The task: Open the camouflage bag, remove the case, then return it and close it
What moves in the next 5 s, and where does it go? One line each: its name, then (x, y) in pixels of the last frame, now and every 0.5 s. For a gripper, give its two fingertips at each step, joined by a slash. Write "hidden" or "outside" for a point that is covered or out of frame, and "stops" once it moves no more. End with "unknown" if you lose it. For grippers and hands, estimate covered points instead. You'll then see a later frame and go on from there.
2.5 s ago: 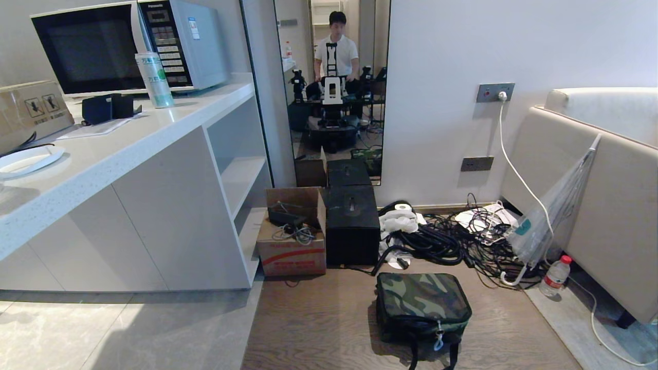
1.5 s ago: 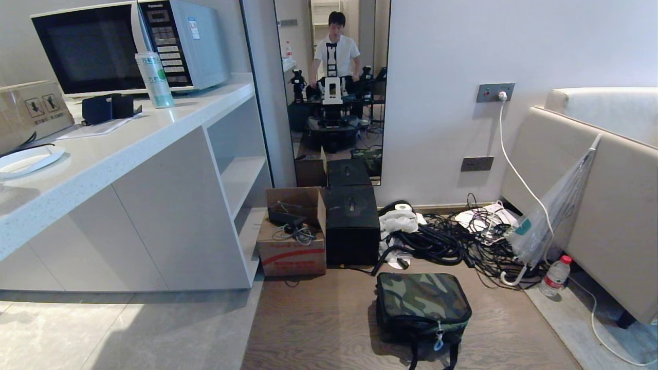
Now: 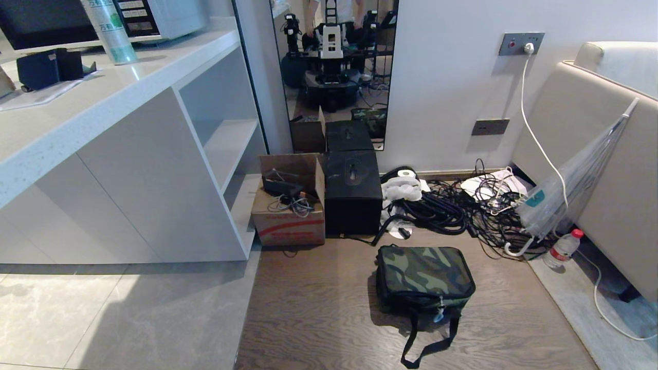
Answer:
camouflage bag: (425, 282) (427, 265) (430, 250) (434, 235) (440, 220) (445, 208) (448, 215) (453, 239) (453, 239) (455, 236) (461, 227)

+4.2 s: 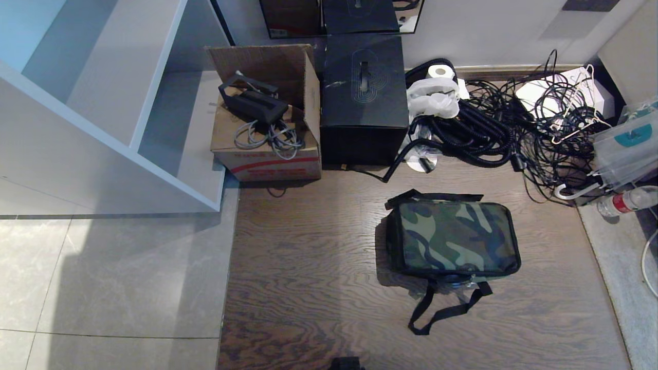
camouflage bag: (453, 239) (457, 233) (464, 223) (470, 217) stops
robot's right gripper: outside outside outside outside outside outside outside (591, 323)/(592, 322) (532, 304)/(533, 304) (499, 282)/(500, 282) (486, 274)/(487, 274)

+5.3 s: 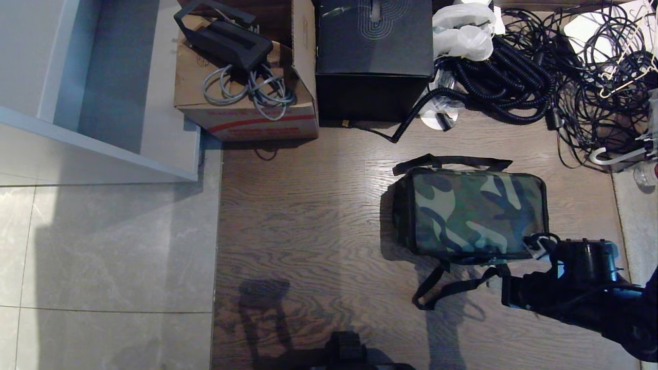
robot's right gripper: (488, 289)/(492, 289) (476, 278)/(500, 280) (469, 279)/(501, 281) (468, 287)/(503, 289) (468, 297)/(504, 300) (472, 301)/(510, 300) (476, 290)/(514, 289) (472, 273)/(509, 271) (467, 264)/(503, 262) (468, 261)/(504, 256) (480, 285)/(516, 272)

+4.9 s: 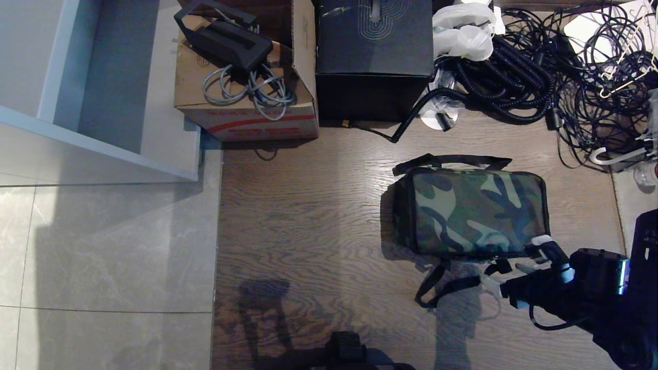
robot's right gripper: (480, 282)/(517, 269) (472, 288)/(504, 276) (468, 278)/(499, 267) (467, 276)/(498, 265) (472, 270)/(493, 263) (482, 268)/(483, 268) (499, 275)/(499, 275) (518, 268)/(519, 268) (538, 254)/(539, 254) (555, 254)/(556, 253) (567, 243)/(567, 243)

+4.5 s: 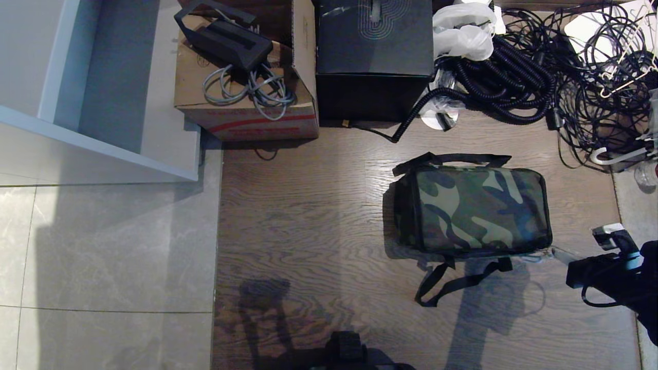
robot's right gripper: (556, 253)/(557, 253) (567, 243)/(568, 243) (564, 226)/(565, 226) (559, 210)/(560, 210) (547, 187)/(548, 188) (545, 173)/(546, 173) (554, 159)/(554, 159) (550, 157)/(558, 161) (544, 171)/(560, 179) (531, 201)/(549, 210) (526, 209)/(543, 220)

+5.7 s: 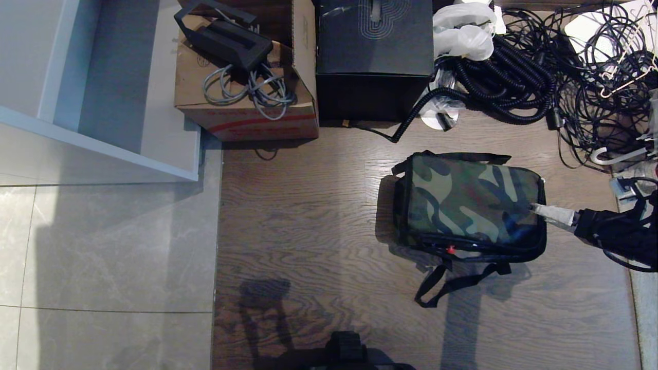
robot's right gripper: (532, 210)/(547, 219) (527, 219)/(542, 229) (520, 232)/(536, 240) (514, 232)/(529, 242) (509, 226)/(521, 241) (511, 226)/(520, 236) (518, 224)/(519, 224) (526, 206)/(527, 206) (539, 185)/(540, 186) (549, 165)/(549, 166) (560, 133)/(561, 149)

